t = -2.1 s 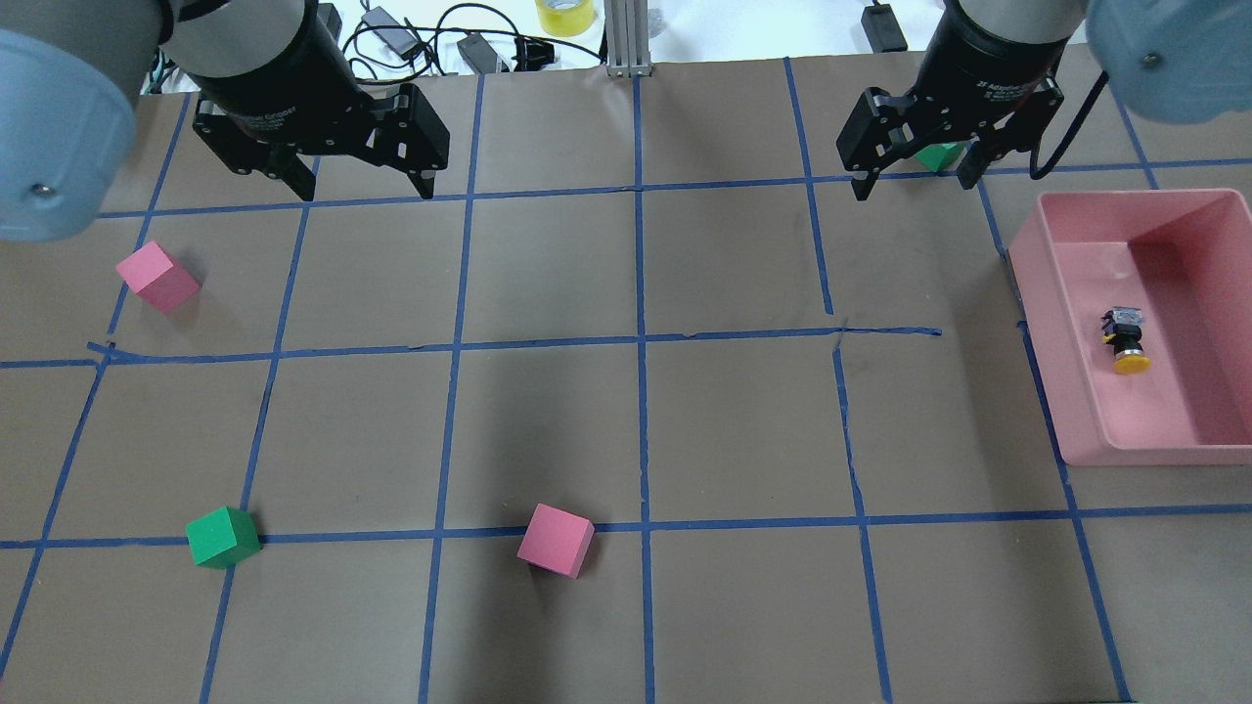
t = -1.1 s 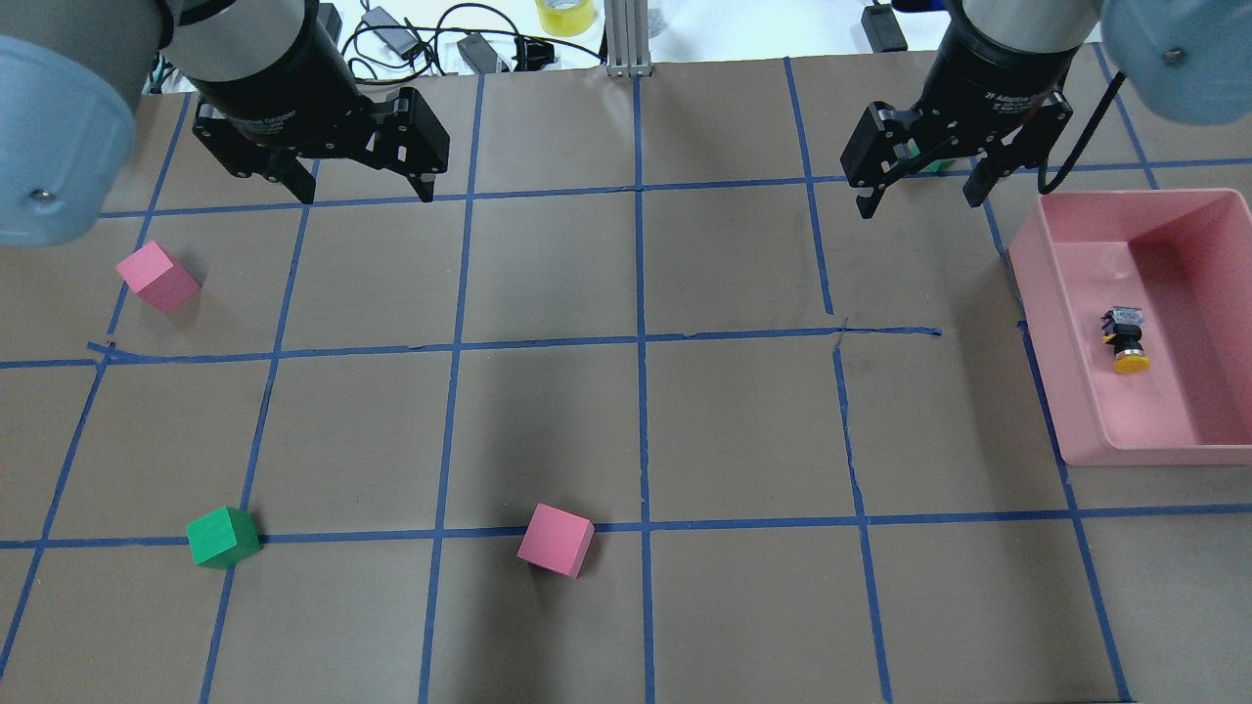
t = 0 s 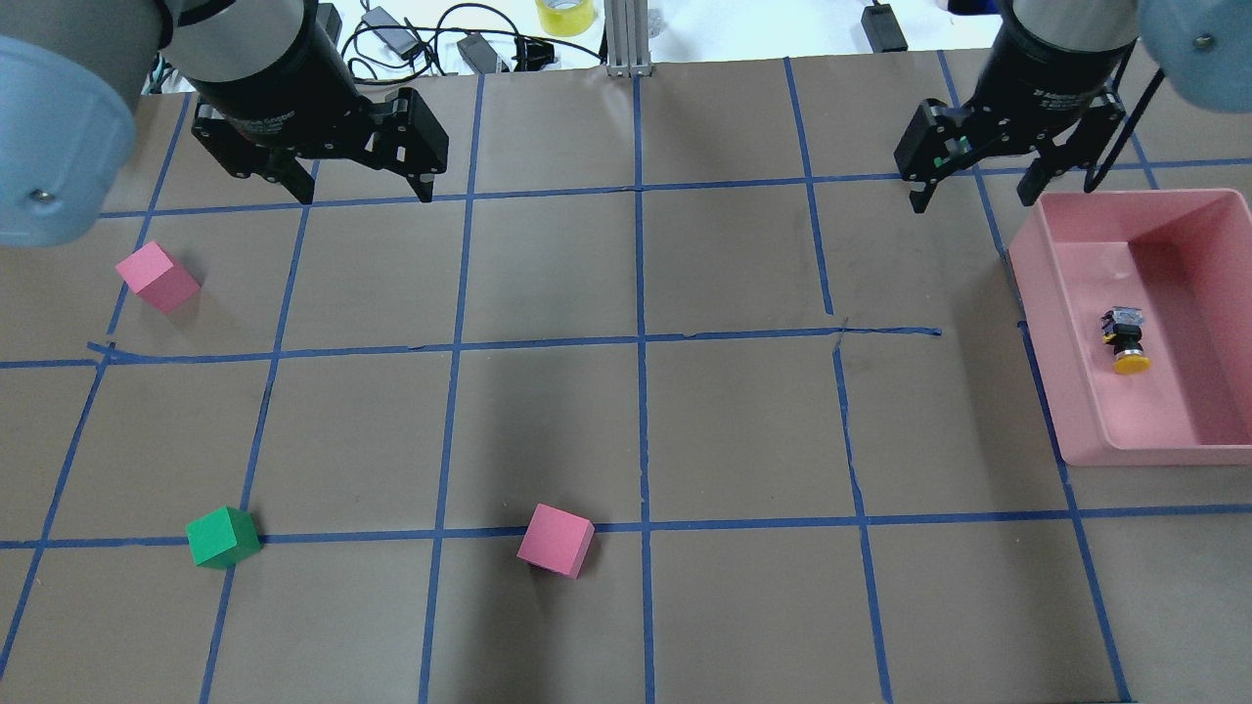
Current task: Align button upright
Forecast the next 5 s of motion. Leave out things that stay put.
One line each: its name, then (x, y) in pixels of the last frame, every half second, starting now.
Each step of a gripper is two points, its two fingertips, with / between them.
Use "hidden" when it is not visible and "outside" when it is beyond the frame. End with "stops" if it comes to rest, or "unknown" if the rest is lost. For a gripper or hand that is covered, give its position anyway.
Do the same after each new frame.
black push button with yellow cap: (1125, 338) (1125, 338) (1125, 338) (1125, 338) (1125, 338) (1125, 338) (1125, 338) (1142, 326) (1160, 313) (1179, 300) (1061, 251)
robot's right gripper: (915, 205)/(1015, 198) (1007, 198)/(1106, 196) (1057, 206)/(1148, 200) (1100, 233)/(1184, 229) (1102, 273)/(1182, 274) (1100, 293)/(1177, 296) (1097, 307)/(1171, 309) (1089, 327)/(1157, 330) (1117, 329)/(1152, 331) (1143, 297)/(1181, 299) (1105, 226)/(1144, 226)

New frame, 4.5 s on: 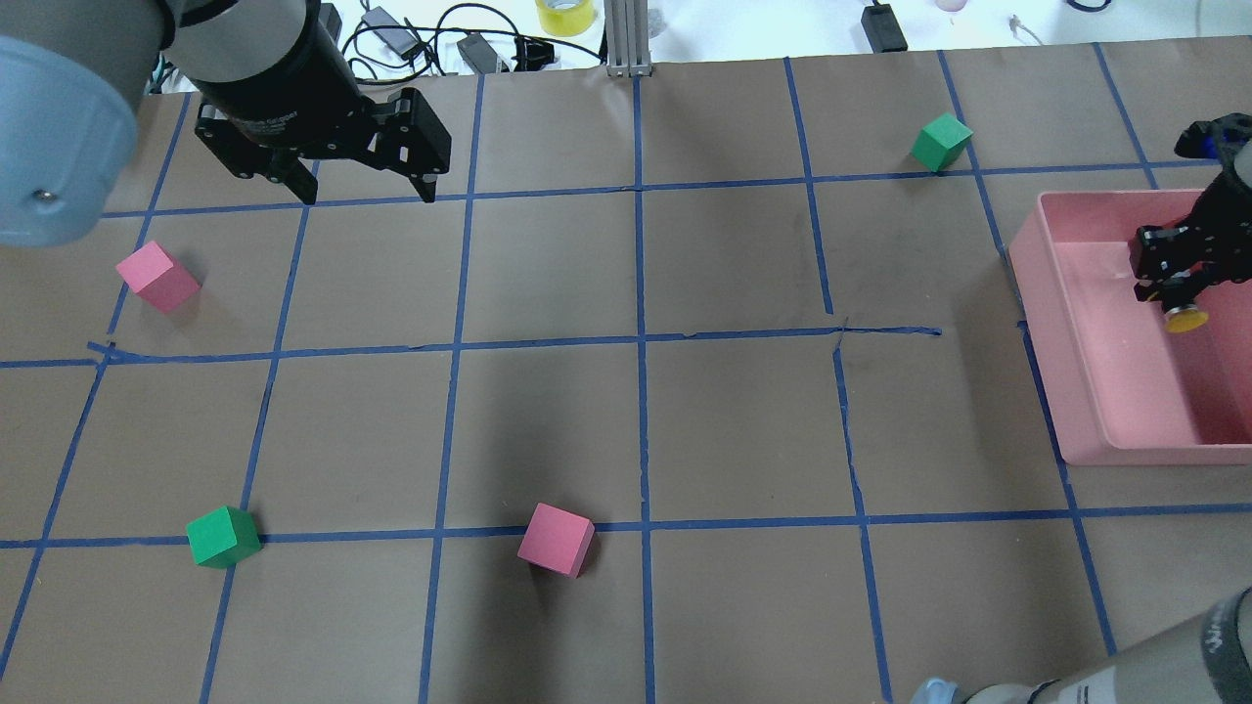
black push button with yellow cap: (1180, 299) (1053, 248) (924, 202) (755, 215) (704, 235) (657, 256) (620, 272) stops
robot's left gripper: (318, 196)/(426, 192) (318, 196)/(426, 192) (318, 196)/(426, 192) (317, 195)/(425, 191) (313, 194)/(422, 190) (311, 195)/(420, 191) (312, 197)/(421, 193) (317, 206)/(426, 203) (349, 240)/(453, 238) (393, 260)/(487, 260) (474, 274)/(553, 271)
robot's right gripper: (1143, 293)/(1181, 295) (1099, 223)/(1138, 222) (857, 195)/(893, 194) (702, 216)/(734, 215) (641, 243)/(671, 245) (607, 261)/(637, 264) (601, 264)/(642, 266) (600, 235)/(669, 233) (692, 212)/(772, 204) (790, 202)/(884, 191) (821, 204)/(918, 195)

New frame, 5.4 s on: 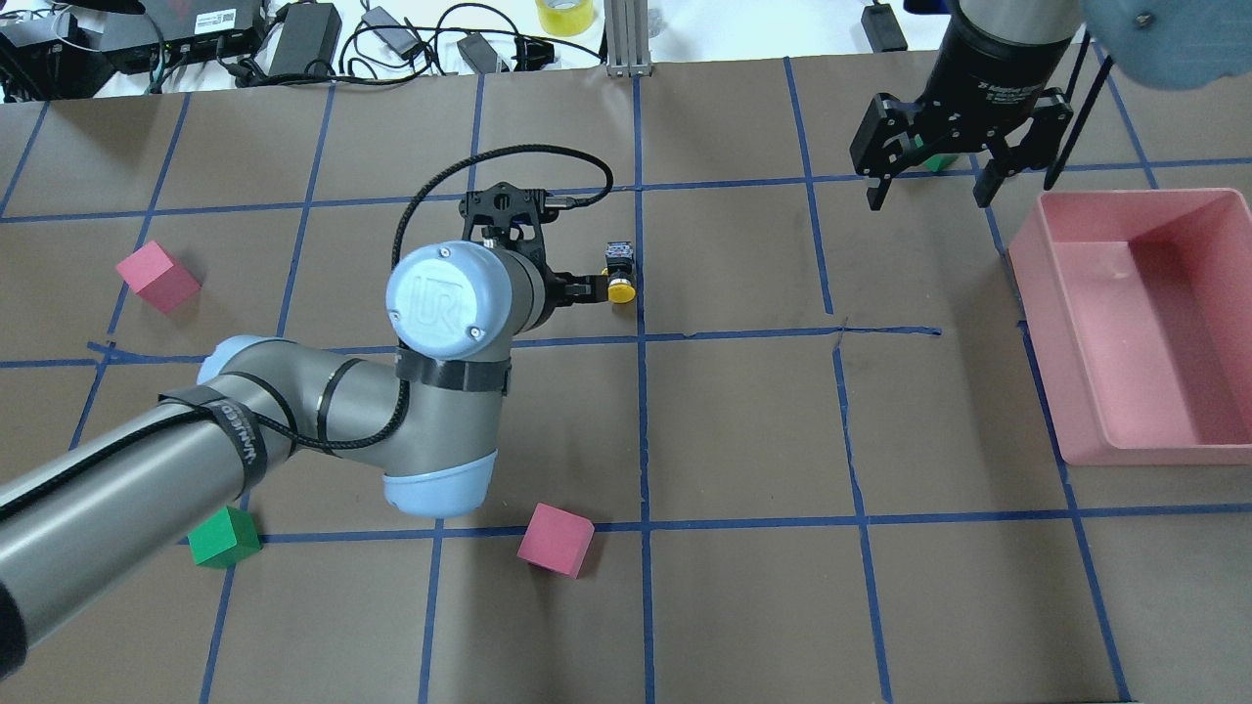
black push button with yellow cap: (620, 272) (620, 272) (620, 272) hidden hidden hidden hidden hidden (642, 280) (656, 300) (642, 304)
robot's left gripper: (510, 289)/(585, 286) (558, 316)/(627, 310) (592, 311)/(653, 308) (600, 298)/(659, 298) (591, 295)/(648, 294) (598, 293)/(636, 292) (603, 289)/(632, 288) (606, 259)/(636, 254) (624, 278)/(653, 265) (665, 321)/(686, 295) (643, 315)/(653, 285)
robot's right gripper: (877, 204)/(976, 201) (910, 224)/(1015, 220) (910, 247)/(1016, 240) (892, 258)/(997, 247) stops

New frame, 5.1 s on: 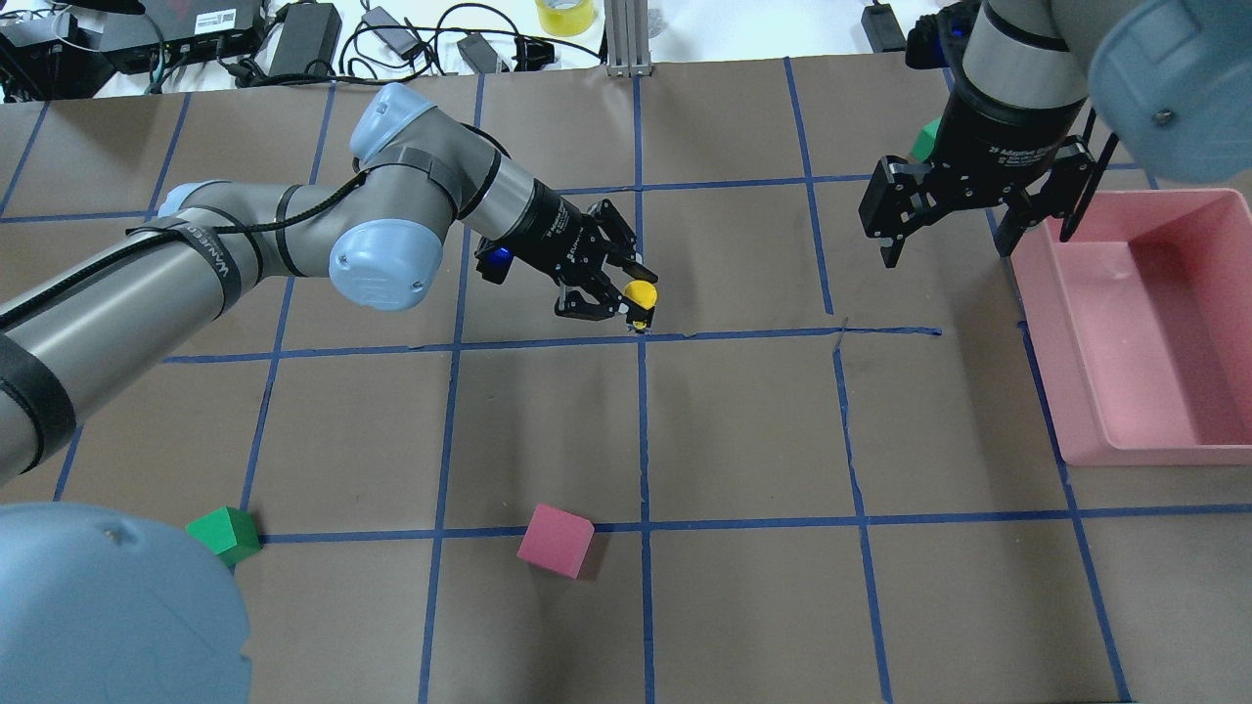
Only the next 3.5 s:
robot's left gripper: (643, 312)/(652, 283) (645, 313)/(651, 285) (644, 316)/(650, 289) (631, 321)/(646, 261) (607, 302)/(631, 232) (568, 266)/(617, 183) (432, 256)/(526, 225) (312, 225)/(417, 239)

